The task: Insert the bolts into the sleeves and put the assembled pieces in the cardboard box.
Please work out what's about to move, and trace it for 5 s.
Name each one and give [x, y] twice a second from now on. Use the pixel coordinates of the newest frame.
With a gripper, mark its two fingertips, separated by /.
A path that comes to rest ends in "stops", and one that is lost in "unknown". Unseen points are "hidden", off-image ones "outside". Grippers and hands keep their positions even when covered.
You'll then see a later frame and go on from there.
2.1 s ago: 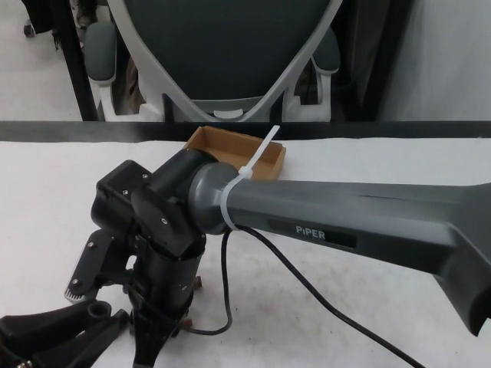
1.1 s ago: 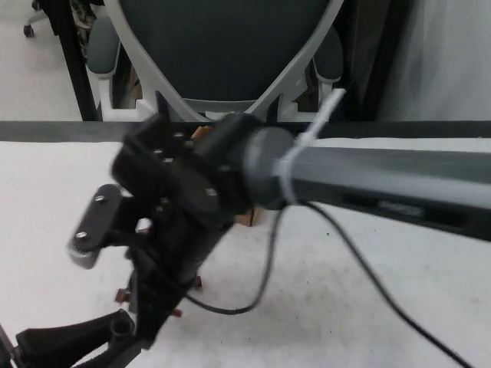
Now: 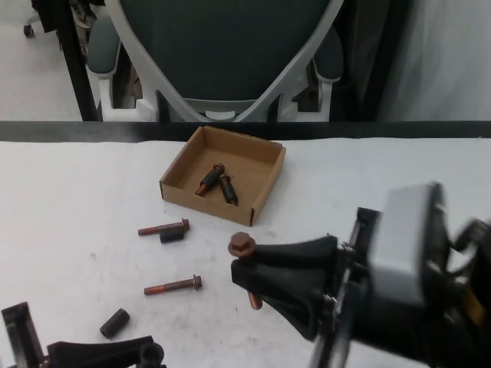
rusty hex bolt: [246, 267] [252, 275] [243, 302] [239, 315] [237, 320] [237, 320] [235, 325] [232, 333] [229, 341] [231, 335] [234, 327]
black cylindrical sleeve: [150, 359] [186, 364] hidden [223, 366] [227, 366] [230, 363] hidden hidden hidden hidden [228, 355]
robot's left gripper: [147, 351]/outside [183, 358]/outside outside [214, 334]/[225, 362] [222, 357]/outside [226, 359]/outside [227, 349]/outside [243, 342]/outside [242, 353]/outside [231, 362]/outside [226, 342]/outside
robot's right gripper: [240, 275]/[246, 265] [242, 279]/[248, 267] [231, 311]/[236, 296] [226, 324]/[230, 309] [225, 325]/[229, 310] [225, 326]/[229, 311] [221, 334]/[225, 319] [220, 339]/[224, 324] [220, 343]/[224, 327] [225, 341]/[229, 326] [225, 330]/[229, 316]

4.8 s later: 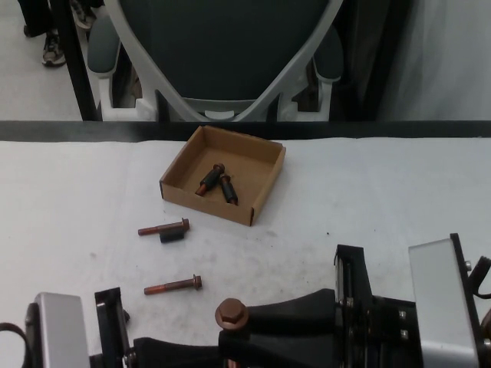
rusty hex bolt: [232, 332] [237, 320] [242, 309] [203, 264] [209, 200] hidden [210, 147] [198, 178] hidden hidden hidden
black cylindrical sleeve: [229, 363] [228, 345] [228, 326] [198, 269] [208, 200] hidden [212, 143] [202, 173] hidden hidden hidden
robot's left gripper: [230, 354]/outside [222, 324]/[233, 352] [215, 308]/[228, 334] [193, 254]/[210, 275] [190, 189]/[206, 201] [233, 165]/[246, 172] [213, 134]/[226, 139] [195, 170]/[206, 175] [194, 163]/[212, 172] [196, 153]/[219, 162] [186, 115]/[212, 126]
robot's right gripper: [224, 336]/[228, 321] [226, 334]/[230, 320] [228, 325]/[233, 312] outside/[241, 331] outside outside outside outside [231, 304]/[236, 297] [210, 301]/[233, 282] [190, 290]/[217, 281]

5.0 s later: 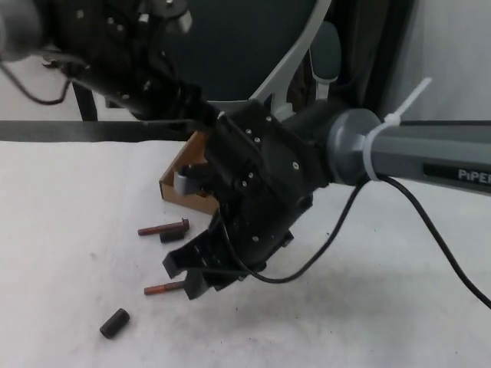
robot's left gripper: [186, 115]/[212, 126] [171, 128]/[202, 150] [128, 245]/[161, 263] [115, 272]/[149, 289] [90, 277]/[126, 292] [83, 292]/[120, 308] [73, 311]/[110, 326] [68, 320]/[106, 334] stops
robot's right gripper: [190, 290]/[217, 281] [215, 283]/[231, 260] [212, 303]/[217, 273] [220, 304]/[223, 274] [227, 300]/[230, 270] [222, 293]/[225, 263] [207, 287]/[211, 257] [184, 275]/[188, 245] [184, 288]/[188, 258] [189, 287]/[194, 259] [185, 285]/[190, 257]

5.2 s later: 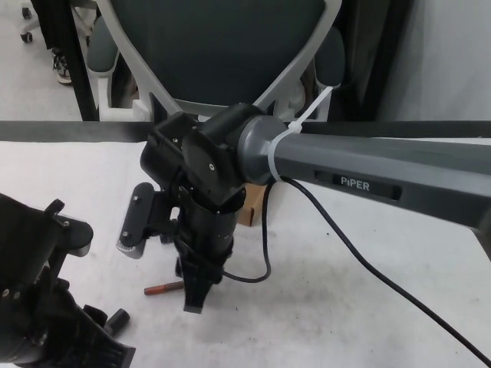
rusty hex bolt: [174, 286] [172, 300] [169, 315] [166, 323] [163, 327] [163, 327] [163, 327] [163, 327] [163, 327] [175, 319] [186, 311]
robot's left gripper: [66, 323]/[105, 337] [72, 321]/[110, 335] [74, 320]/[111, 334] [74, 319]/[112, 333] [70, 317]/[108, 331] [37, 307]/[78, 318] [43, 309]/[84, 320] [53, 312]/[92, 323] [56, 313]/[95, 324] stops
robot's right gripper: [197, 284]/[202, 257] [198, 283]/[204, 255] [181, 279]/[187, 253] [189, 282]/[195, 256] [204, 286]/[212, 259] [204, 300]/[211, 279] [217, 295]/[222, 280] [190, 322]/[198, 302] [174, 336]/[192, 303] [165, 345]/[182, 313] [189, 318]/[193, 311]

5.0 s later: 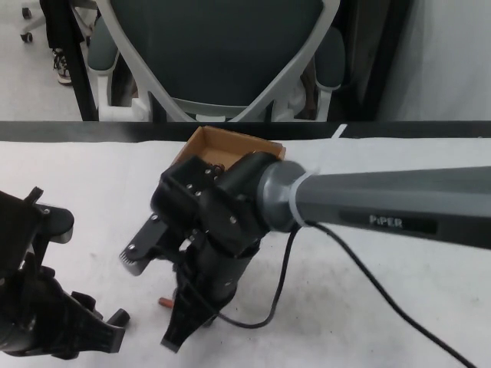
rusty hex bolt: [186, 311] [240, 315] [252, 327] [249, 340] [245, 342] [229, 327] [267, 299] [272, 293] [265, 310] [255, 314] [245, 314]
black cylindrical sleeve: [115, 324] [115, 324] hidden hidden hidden hidden hidden hidden [150, 284] stops
robot's left gripper: [57, 312]/[96, 322] [86, 318]/[122, 327] [100, 311]/[134, 321] [102, 318]/[132, 333] [111, 319]/[126, 326] [111, 319]/[126, 326] [118, 319]/[132, 327] [134, 280]/[148, 289] [145, 280]/[159, 298] stops
robot's right gripper: [189, 318]/[193, 311] [247, 324]/[252, 316] [267, 348]/[272, 340] [262, 357]/[267, 348] [257, 359]/[261, 350] [243, 340]/[246, 330] [283, 299]/[281, 289] [290, 291]/[285, 282] [276, 304]/[267, 300] [271, 296]/[262, 294] [279, 297]/[242, 275]

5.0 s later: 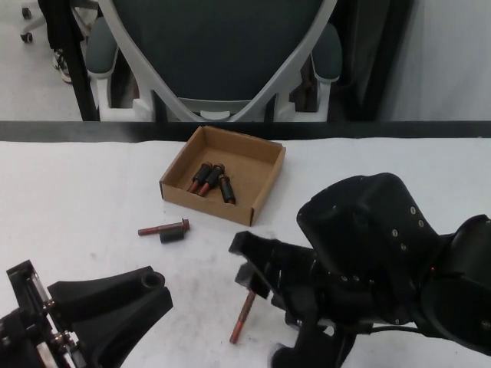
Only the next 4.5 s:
rusty hex bolt: [245, 314] [234, 313] [234, 313] [234, 313] [235, 314] [238, 310] [245, 299] [253, 287] [257, 286] [261, 288]
black cylindrical sleeve: [150, 285] [150, 285] [151, 286] [153, 287] [153, 287] [153, 291] [153, 299] [154, 307] [174, 318] [198, 330]
robot's left gripper: [148, 281]/[161, 299] [148, 281]/[161, 299] [149, 282]/[162, 301] [149, 283]/[162, 302] [149, 283]/[162, 302] [150, 283]/[163, 302] [151, 285]/[164, 306] [152, 297]/[165, 320] [174, 308]/[186, 331] [200, 318]/[211, 342]
robot's right gripper: [279, 297]/[242, 275] [269, 228]/[278, 204] [236, 315]/[256, 303] [221, 335]/[257, 321] [212, 290]/[248, 285] [225, 306]/[260, 303] [240, 308]/[258, 303] [244, 271]/[261, 264] [243, 269]/[262, 255] [256, 282]/[273, 261]

